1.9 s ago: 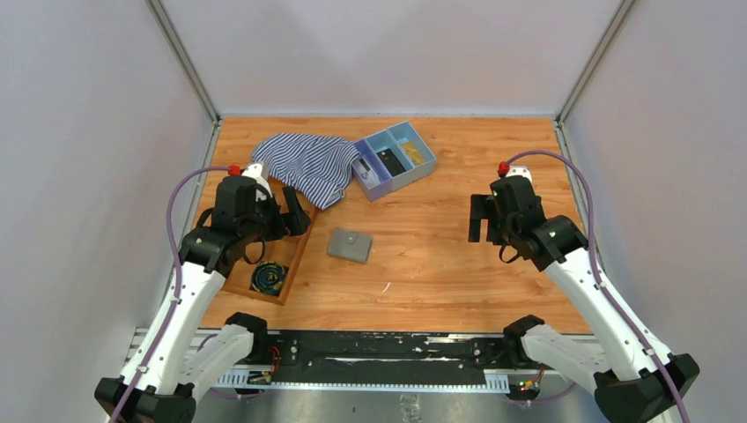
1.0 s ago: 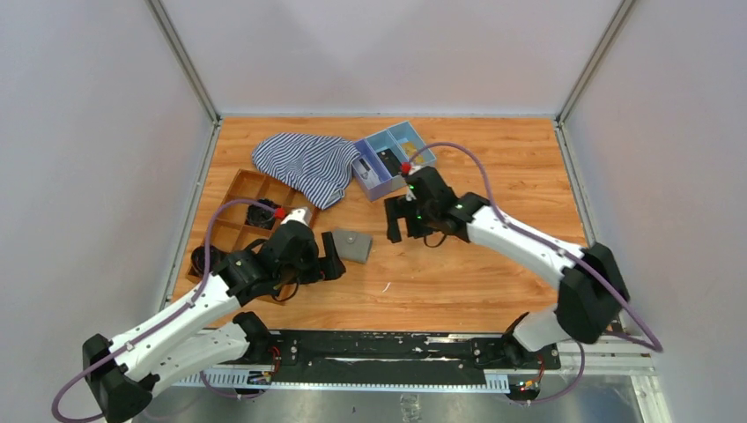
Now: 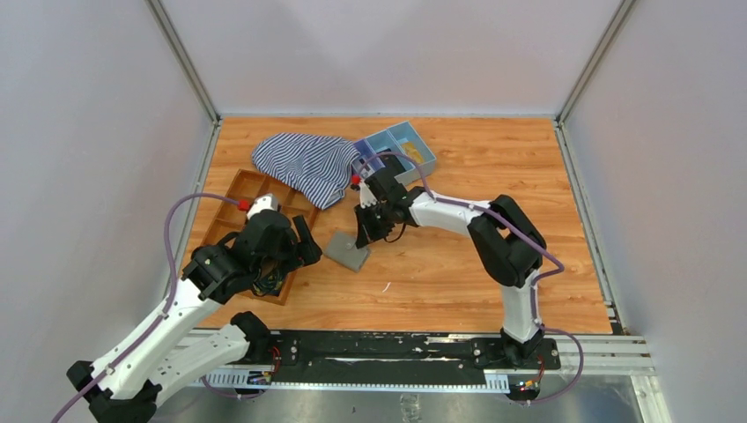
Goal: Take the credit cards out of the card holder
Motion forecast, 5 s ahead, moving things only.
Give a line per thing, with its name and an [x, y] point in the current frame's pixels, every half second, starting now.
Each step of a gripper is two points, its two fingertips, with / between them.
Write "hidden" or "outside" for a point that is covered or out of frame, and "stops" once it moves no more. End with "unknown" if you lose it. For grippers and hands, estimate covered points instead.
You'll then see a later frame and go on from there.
grey card holder: [347, 251] [396, 281] [399, 284] [399, 286] [400, 285] [400, 284] [401, 283] [404, 286] [401, 286] stops
robot's left gripper: [286, 261]/[319, 249] [307, 263]/[340, 256] [350, 269]/[376, 261] [365, 282]/[387, 272] [369, 284]/[390, 274] [371, 284]/[392, 274] [364, 278]/[390, 273] [390, 273]/[421, 279] [390, 276]/[417, 283] [396, 278]/[414, 284] [404, 267]/[404, 267]
robot's right gripper: [358, 246]/[358, 246] [409, 281]/[411, 281] [414, 271]/[428, 268] [400, 284]/[413, 276] [401, 278]/[407, 275] [412, 277]/[412, 277] [435, 285]/[436, 285] [445, 283]/[455, 286] stops

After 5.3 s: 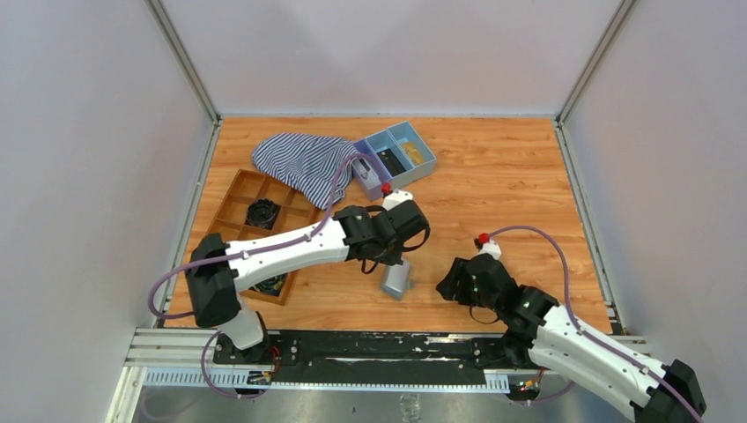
grey card holder: [397, 280] [383, 280] [377, 280] [376, 281] [392, 283] [400, 285] stops
robot's left gripper: [392, 255]/[392, 255] [369, 266]/[369, 266] [360, 270]/[360, 270] [346, 280]/[346, 280] [369, 279]/[369, 279] [375, 279]/[375, 279] [373, 272]/[381, 273] [409, 273]/[418, 275] [379, 278]/[388, 280] [376, 284]/[383, 285] [378, 284]/[384, 284]
robot's right gripper: [439, 286]/[454, 288] [408, 272]/[417, 273] [385, 278]/[393, 277] [396, 278]/[396, 278] [410, 278]/[412, 278] [400, 280]/[402, 280] [420, 274]/[425, 275] [428, 283]/[431, 283] stops

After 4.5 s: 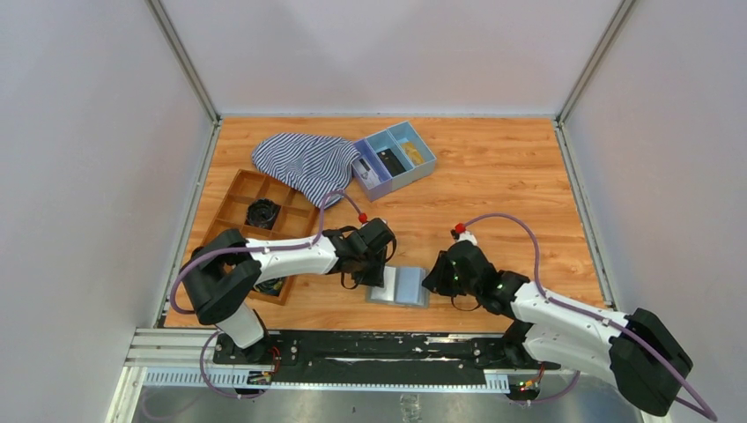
robot's left gripper: [376, 284]/[383, 284] [378, 284]/[384, 284] [380, 283]/[387, 284] [381, 283]/[388, 284] [381, 283]/[388, 284] [381, 283]/[388, 284] [381, 284]/[388, 284] [382, 284]/[388, 285] [380, 283]/[387, 284] [373, 275]/[383, 277] [361, 264]/[372, 265]
robot's right gripper: [424, 282]/[427, 282] [424, 285]/[428, 285] [428, 280]/[432, 281] [430, 284]/[434, 284] [431, 277]/[435, 278] [427, 282]/[431, 282] [422, 281]/[426, 281] [419, 282]/[424, 282] [410, 282]/[414, 282] [404, 280]/[409, 279] [379, 278]/[383, 278]

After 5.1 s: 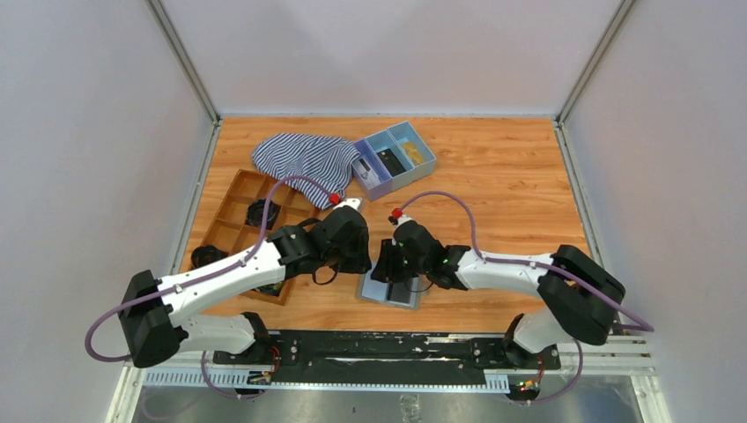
robot's left gripper: [359, 264]/[371, 264] [371, 272]/[383, 272] [384, 280]/[395, 280] [385, 285]/[393, 285] [387, 285]/[393, 284] [389, 282]/[397, 281] [388, 285]/[395, 284] stops
robot's right gripper: [371, 277]/[376, 276] [399, 267]/[405, 267] [407, 282]/[412, 283] [412, 285]/[414, 286] [407, 286]/[407, 286] [414, 285]/[415, 285] [412, 287]/[413, 287] [411, 285]/[412, 285] [414, 280]/[415, 280] [410, 285]/[411, 285] [409, 285]/[410, 285]

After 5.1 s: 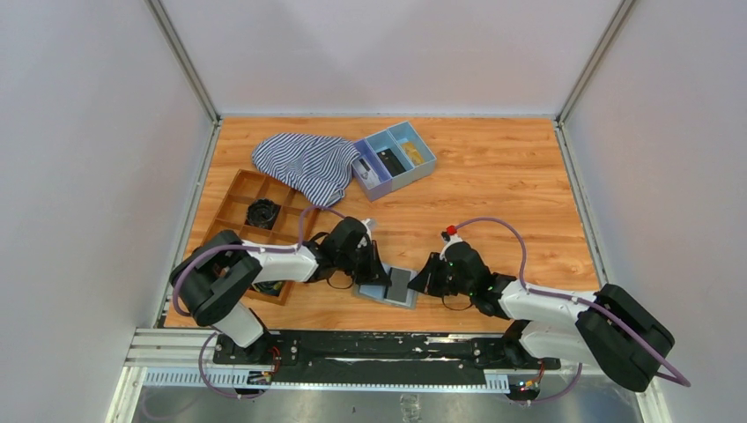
black credit card: [397, 285] [393, 285] [392, 286] [393, 286] [393, 286] [394, 286] [394, 286] [390, 286] [386, 286] [381, 286] [374, 282]
robot's left gripper: [391, 283]/[391, 283] [385, 283]/[385, 283] [384, 284]/[386, 284] [383, 286]/[387, 285] [387, 285]/[387, 285] [387, 285]/[387, 285] [387, 284]/[387, 284] [383, 285]/[383, 285] [378, 285]/[378, 285] [374, 286]/[374, 286] [367, 280]/[367, 280]

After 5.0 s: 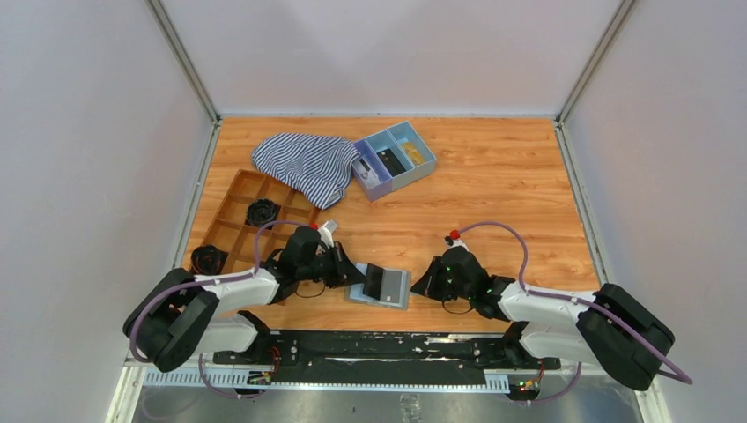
black credit card: [373, 282] [369, 280] [370, 279] [371, 282] [373, 282] [371, 273] [369, 230] [371, 179] hidden hidden hidden
robot's left gripper: [367, 279]/[367, 279] [363, 278]/[363, 278] [364, 276]/[364, 276] [365, 278]/[365, 278] [369, 280]/[369, 280] [373, 282]/[373, 282] [363, 238]/[363, 238] [376, 153]/[376, 153] [391, 138]/[391, 138] [388, 158]/[388, 158] [380, 172]/[380, 172]
robot's right gripper: [413, 288]/[414, 288] [416, 289]/[416, 289] [404, 276]/[407, 276] [383, 285]/[386, 285] [380, 285]/[382, 286] [380, 285]/[382, 285] [407, 264]/[413, 264] [444, 264]/[453, 265] [453, 271]/[462, 271] stops

